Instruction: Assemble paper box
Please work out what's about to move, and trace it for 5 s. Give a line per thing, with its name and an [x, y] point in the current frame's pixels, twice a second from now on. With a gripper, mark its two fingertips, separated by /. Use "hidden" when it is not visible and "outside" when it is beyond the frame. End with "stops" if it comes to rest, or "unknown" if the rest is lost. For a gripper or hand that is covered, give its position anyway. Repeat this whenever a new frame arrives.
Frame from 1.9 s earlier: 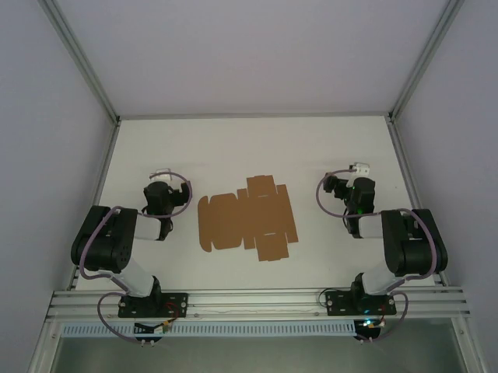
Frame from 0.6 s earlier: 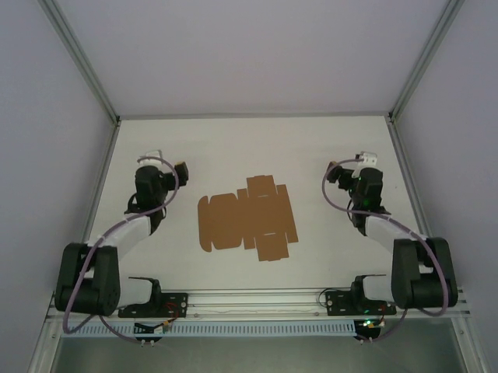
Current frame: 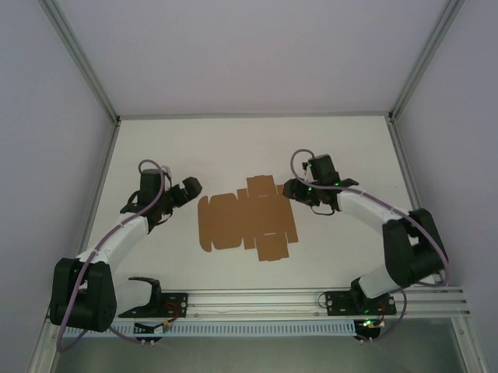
brown cardboard box blank: [250, 218] [251, 218] [251, 218] [259, 216] [264, 207] [267, 192] [270, 178] [273, 160] [272, 152] [269, 155] [264, 171]
robot's left gripper: [175, 194]/[197, 184] [192, 213]/[212, 201] [199, 210]/[219, 200] [212, 206]/[228, 196] [226, 196]/[241, 191] [231, 188]/[231, 188] [241, 155]/[241, 155] [233, 137]/[233, 137] [231, 133]/[231, 133] [229, 134]/[229, 134] [205, 173]/[226, 167]
robot's right gripper: [287, 189]/[297, 192] [284, 202]/[289, 205] [287, 204]/[290, 206] [293, 202]/[296, 204] [289, 203]/[292, 205] [291, 202]/[301, 207] [320, 167]/[340, 173] [316, 169]/[324, 173] [315, 167]/[320, 169] [319, 167]/[319, 167] [310, 176]/[310, 176]

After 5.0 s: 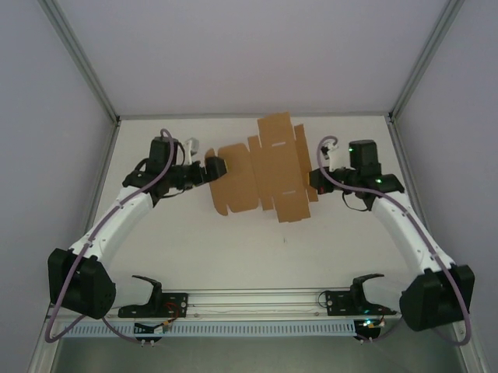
brown cardboard box blank: [264, 171] [264, 190] [263, 202] [262, 201] [259, 200] [255, 198] [251, 196] [249, 196] [249, 198] [252, 199] [254, 199]
robot's left gripper: [206, 172]/[226, 166] [192, 181]/[216, 174] [221, 155]/[239, 147] [241, 160]/[257, 154] [243, 164]/[259, 159] [249, 166]/[261, 161] [240, 167]/[255, 163] [220, 148]/[239, 147] [235, 157]/[251, 156] [243, 161]/[255, 158] [244, 163]/[255, 160]
robot's right gripper: [310, 175]/[310, 175] [298, 170]/[298, 170] [283, 170]/[283, 170] [282, 169]/[282, 169] [282, 168]/[282, 168] [278, 166]/[278, 166] [278, 166]/[278, 166] stops

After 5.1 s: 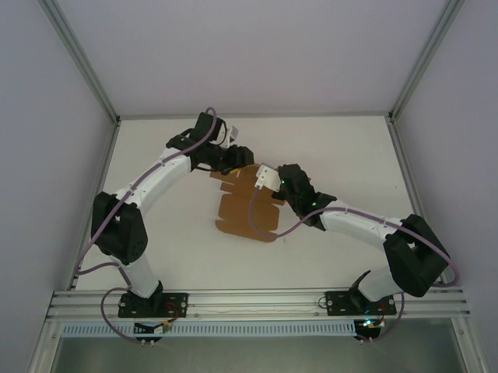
robot's left gripper: [244, 165]/[254, 162] [248, 164]/[254, 162] [256, 165]/[259, 163] [227, 172]/[250, 169] [202, 192]/[216, 193] [197, 192]/[206, 192] [215, 193]/[222, 195] [227, 194]/[233, 196] [230, 192]/[236, 194] [220, 187]/[231, 191] [210, 199]/[228, 203]
robot's right gripper: [280, 169]/[280, 169] [279, 169]/[279, 169] [281, 176]/[281, 176] [281, 171]/[281, 171] [285, 171]/[285, 171] [283, 180]/[283, 180] [287, 176]/[287, 176] [283, 173]/[283, 173] [283, 178]/[283, 178] [281, 180]/[281, 180] [284, 169]/[284, 169]

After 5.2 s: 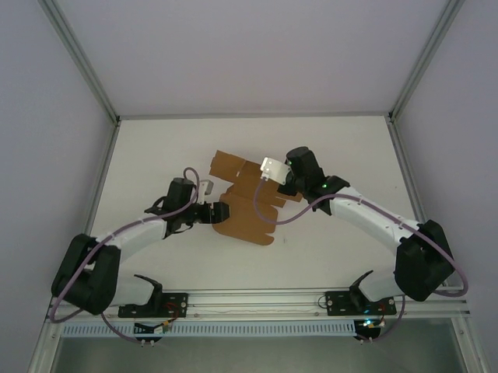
brown cardboard box blank: [251, 197] [253, 201] [255, 204] [256, 203] [256, 204] [257, 207] [257, 209] [257, 211] [259, 212] [260, 217] [259, 225]
robot's left gripper: [215, 207]/[230, 209] [231, 207]/[234, 207] [234, 213]/[235, 213] [233, 213]/[237, 213] [206, 194]/[230, 194] [194, 168]/[216, 175] [215, 172]/[225, 180] [221, 180]/[222, 181] [229, 183]/[231, 183] [239, 189]/[241, 190] [220, 188]/[235, 192]
robot's right gripper: [282, 168]/[282, 168] [279, 170]/[279, 170] [271, 179]/[271, 179] [270, 178]/[270, 178] [271, 178]/[271, 178] [271, 178]/[271, 178] [271, 180]/[271, 180] [273, 180]/[273, 180] [274, 181]/[274, 181] [273, 183]/[273, 183] [274, 192]/[274, 192]

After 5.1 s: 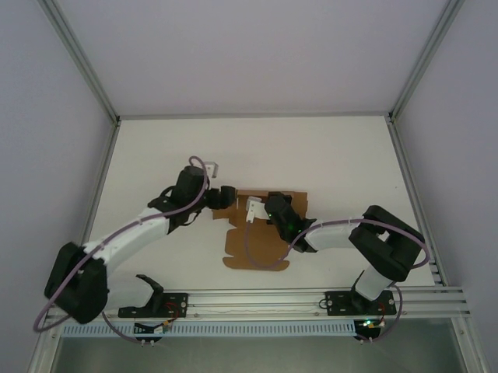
brown cardboard box blank: [259, 227] [256, 210] [259, 200] [262, 201] [263, 203] [263, 205] [264, 207] [265, 206] [265, 205] [264, 204] [265, 212]
robot's left gripper: [211, 185]/[232, 189] [167, 187]/[192, 179] [204, 180]/[220, 178] [225, 183]/[238, 185] [227, 190]/[240, 194] [231, 189]/[244, 194] [231, 191]/[244, 196] [236, 187]/[250, 193] [247, 183]/[252, 186] [242, 182]/[247, 185] [230, 199]/[240, 204]
robot's right gripper: [273, 192]/[273, 192] [271, 179]/[271, 179] [275, 169]/[275, 169] [273, 173]/[273, 173] [276, 175]/[276, 175] [275, 178]/[275, 178] [276, 184]/[276, 184] [277, 184]/[277, 184] [280, 184]/[280, 184] [283, 177]/[283, 177] [282, 184]/[282, 184]

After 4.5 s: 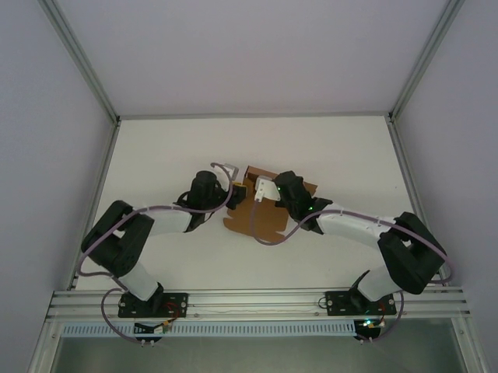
brown cardboard box blank: [264, 204] [265, 212] [267, 217] [268, 215] [268, 216] [265, 216] [262, 217] [260, 216] [263, 217] [267, 218] [270, 220]
robot's left gripper: [242, 182]/[247, 185] [230, 199]/[240, 204] [237, 194]/[250, 201] [240, 192]/[253, 200] [243, 193]/[255, 201] [245, 190]/[252, 194] [243, 190]/[247, 192] [243, 189]/[243, 189] [247, 189]/[248, 189] [255, 189]/[257, 190] [255, 189]/[258, 190]
robot's right gripper: [283, 177]/[283, 177] [282, 184]/[282, 184] [280, 184]/[280, 184] [281, 184]/[281, 184] [281, 184]/[281, 184] [280, 185]/[280, 185] [279, 188]/[279, 188] [275, 195]/[278, 185] [289, 167]/[306, 156] [268, 166]/[270, 165] [263, 178]/[263, 178]

